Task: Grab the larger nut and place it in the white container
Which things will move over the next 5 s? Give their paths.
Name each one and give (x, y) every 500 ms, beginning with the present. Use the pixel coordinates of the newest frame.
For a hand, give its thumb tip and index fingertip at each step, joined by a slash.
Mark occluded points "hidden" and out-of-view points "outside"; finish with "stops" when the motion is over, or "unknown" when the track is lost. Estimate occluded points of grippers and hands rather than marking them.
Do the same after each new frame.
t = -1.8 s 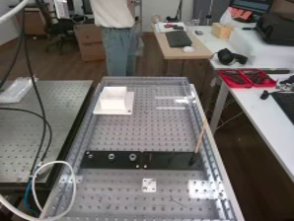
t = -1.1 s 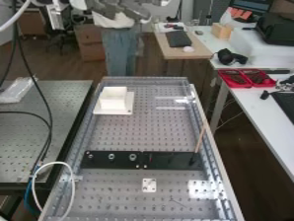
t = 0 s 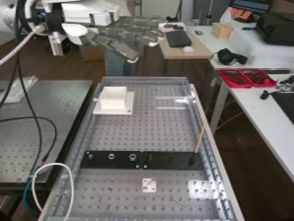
five-fingered robot hand: (122, 37)/(162, 21) (110, 75)/(149, 69) (98, 119)/(130, 117) (97, 146)/(116, 143) (102, 152)/(115, 148) (105, 155)/(116, 150) (106, 158)/(117, 153) (107, 159)/(117, 154) stops
human hand (black glove) on the left: outside (112, 12)/(121, 9) (113, 21)/(120, 19) (114, 32)/(120, 30) (115, 35)/(120, 33) (115, 37)/(121, 36) (116, 39)/(121, 38) stops

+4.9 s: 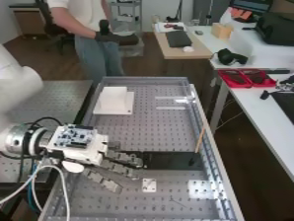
five-fingered robot hand: (109, 158)/(116, 155) (109, 158)/(116, 155) (109, 158)/(116, 156) (109, 158)/(116, 156) (110, 158)/(117, 155) (111, 153)/(118, 151) (113, 134)/(121, 132) (115, 93)/(122, 91) (116, 92)/(123, 90) (117, 94)/(129, 89) (117, 90)/(137, 82)
human hand (black glove) on the left: (117, 40)/(122, 39) (117, 40)/(122, 39) (118, 40)/(122, 39) (118, 40)/(122, 39) (119, 39)/(123, 39) (119, 36)/(123, 34) (118, 27)/(122, 26) (117, 23)/(122, 21) (119, 25)/(124, 24) stops

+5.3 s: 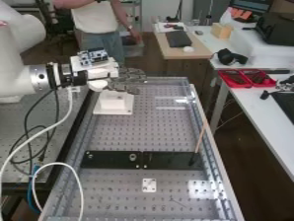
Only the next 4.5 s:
five-fingered robot hand: (117, 84)/(142, 72) (119, 46)/(155, 34) (112, 42)/(155, 32) (122, 48)/(163, 38) (122, 47)/(164, 36) (120, 47)/(162, 36) (119, 41)/(160, 27) (117, 36)/(158, 20) (116, 35)/(157, 20) (115, 34)/(157, 19)
human hand (bare) on the right: (136, 40)/(140, 44) (168, 38)/(175, 38) (169, 41)/(177, 40) (169, 41)/(177, 40) (169, 37)/(178, 37) (162, 36)/(169, 37) (146, 26)/(151, 28) (132, 18)/(136, 21) (131, 17)/(134, 20) outside

